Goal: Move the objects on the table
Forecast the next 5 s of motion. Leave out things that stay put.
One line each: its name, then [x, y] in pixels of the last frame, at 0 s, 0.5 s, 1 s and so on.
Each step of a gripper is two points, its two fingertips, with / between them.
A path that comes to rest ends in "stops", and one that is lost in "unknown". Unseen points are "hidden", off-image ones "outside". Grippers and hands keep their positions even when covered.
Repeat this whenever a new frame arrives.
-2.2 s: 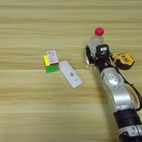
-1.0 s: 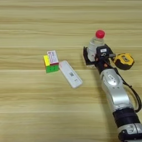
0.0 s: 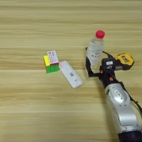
yellow and black tape measure: [124, 61] [124, 61] [124, 61] [124, 61] [124, 61] [123, 61] [123, 61] [124, 62] [127, 66] [117, 71] [97, 74]
black two-finger gripper: [87, 56]/[109, 54] [97, 64]/[120, 64] [106, 69]/[130, 72] [110, 66]/[132, 68] [113, 62]/[135, 64] [113, 60]/[134, 60] [112, 57]/[133, 58] [113, 58]/[134, 59] [116, 62]/[137, 63] [104, 68]/[126, 66] [84, 72]/[105, 67]

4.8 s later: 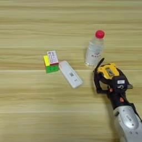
yellow and black tape measure: [108, 73] [80, 75] [63, 79] [57, 88] stops
black two-finger gripper: [95, 71]/[116, 68] [68, 73]/[88, 67] [51, 79]/[69, 70] [45, 88]/[63, 79] [44, 88]/[62, 78] [46, 81]/[66, 71] [54, 69]/[76, 59] [68, 61]/[90, 55] [82, 54]/[104, 51] [86, 50]/[108, 48] [84, 49]/[105, 46]

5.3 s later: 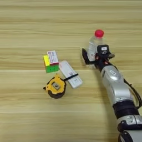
clear water bottle with red cap: [95, 49] [106, 50] [117, 51] [127, 53] [132, 55] stops
black two-finger gripper: [83, 48]/[103, 45] [95, 49]/[114, 48] [107, 50]/[124, 50] [117, 50]/[134, 52] [120, 57]/[141, 59] [117, 59]/[139, 61] [113, 66]/[136, 69] [104, 76]/[127, 78] [92, 73]/[115, 70] [77, 77]/[99, 69] [69, 81]/[90, 72]

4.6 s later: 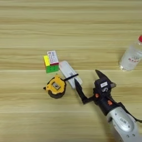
flat white rectangular case: [71, 74] [71, 74] [71, 74] [71, 74] [74, 73] [86, 72] [98, 71] [107, 71] stops
black two-finger gripper: [75, 78]/[96, 70] [68, 81]/[88, 72] [64, 82]/[82, 73] [67, 79]/[79, 72] [70, 78]/[81, 73] [82, 76]/[94, 73] [93, 75]/[106, 73] [100, 72]/[115, 71] [91, 66]/[109, 62] [79, 60]/[99, 54] [60, 58]/[80, 50]

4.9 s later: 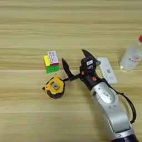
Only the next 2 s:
black two-finger gripper: [62, 58]/[82, 49] [51, 60]/[70, 51] [45, 62]/[63, 51] [46, 62]/[63, 52] [47, 63]/[63, 53]

